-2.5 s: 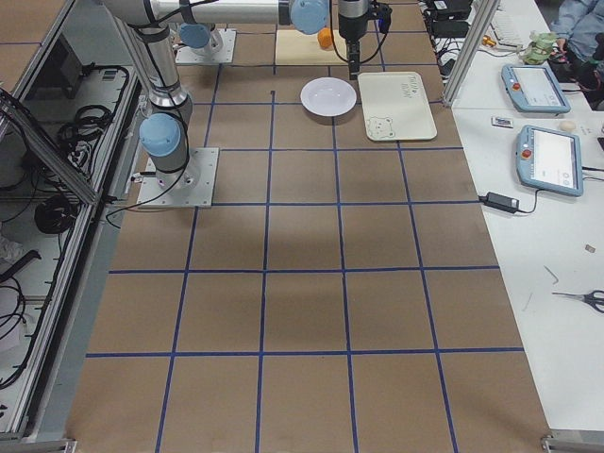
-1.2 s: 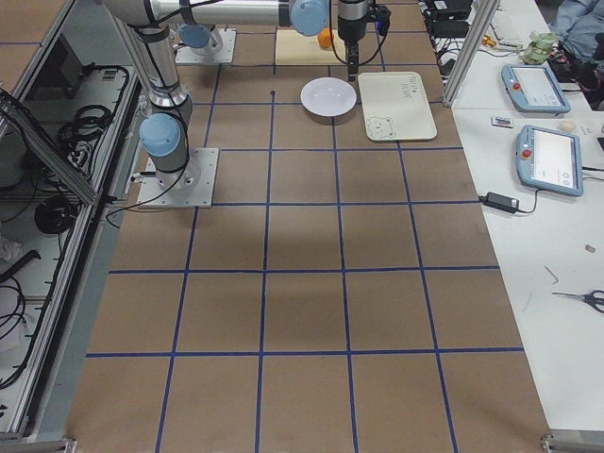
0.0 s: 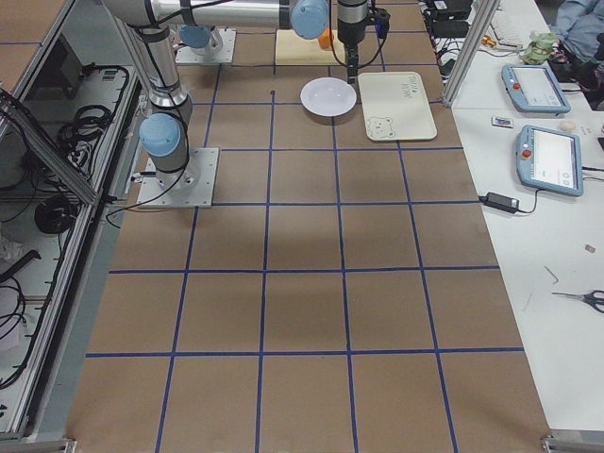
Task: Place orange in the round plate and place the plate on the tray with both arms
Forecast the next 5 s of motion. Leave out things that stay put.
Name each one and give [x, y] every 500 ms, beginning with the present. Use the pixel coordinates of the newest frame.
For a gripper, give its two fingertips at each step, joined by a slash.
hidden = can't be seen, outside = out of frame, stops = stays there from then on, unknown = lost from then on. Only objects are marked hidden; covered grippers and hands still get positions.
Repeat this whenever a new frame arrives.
left gripper: outside outside outside [326, 27]/[326, 17] [326, 32]/[326, 23] [326, 38]/[326, 29] [326, 41]/[326, 31] [326, 42]/[326, 33] [326, 43]/[326, 34] [327, 39]/[327, 30] [334, 44]/[334, 34]

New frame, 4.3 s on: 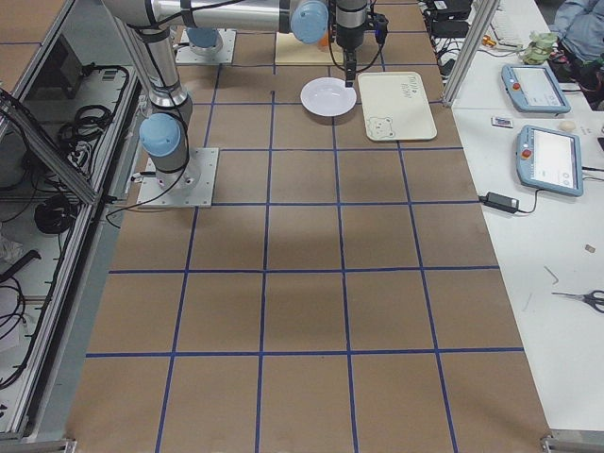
orange: [326, 39] [330, 32] [340, 52] [340, 82] [330, 87] [330, 89] [334, 89] hidden hidden hidden hidden
left gripper: [326, 43]/[326, 34] [330, 37]/[330, 27] [340, 55]/[340, 44] [342, 74]/[342, 62] [344, 72]/[344, 61] [339, 67]/[339, 56] [332, 62]/[332, 52] outside outside outside outside
right gripper: [349, 87]/[349, 79] [349, 88]/[349, 80] [349, 88]/[349, 80] [349, 88]/[349, 80] [349, 89]/[349, 81] [350, 97]/[350, 90] [346, 110]/[346, 102] [337, 122]/[337, 111] [331, 125]/[331, 116] [328, 121]/[328, 115] [329, 117]/[329, 113]

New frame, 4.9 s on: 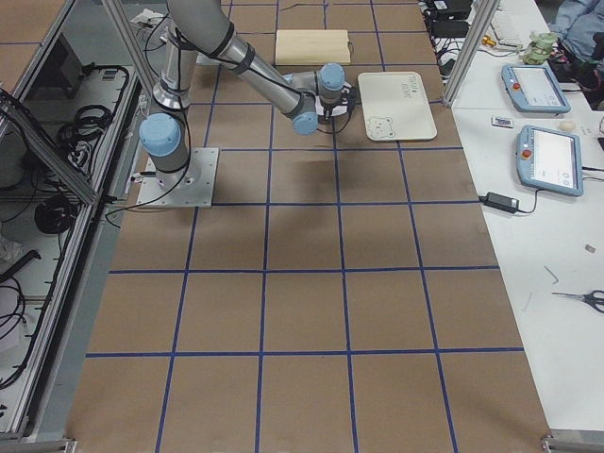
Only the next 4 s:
white round plate: [327, 96] [333, 93] [339, 90] [362, 92] [387, 96] [390, 97] [393, 99] stops
right gripper: [327, 118]/[327, 114] [334, 115]/[334, 112] [341, 113]/[341, 109] [363, 115]/[363, 111] [388, 117]/[387, 113] [393, 114]/[392, 108] [398, 111]/[397, 103] [401, 106]/[400, 98] [370, 82]/[370, 75]

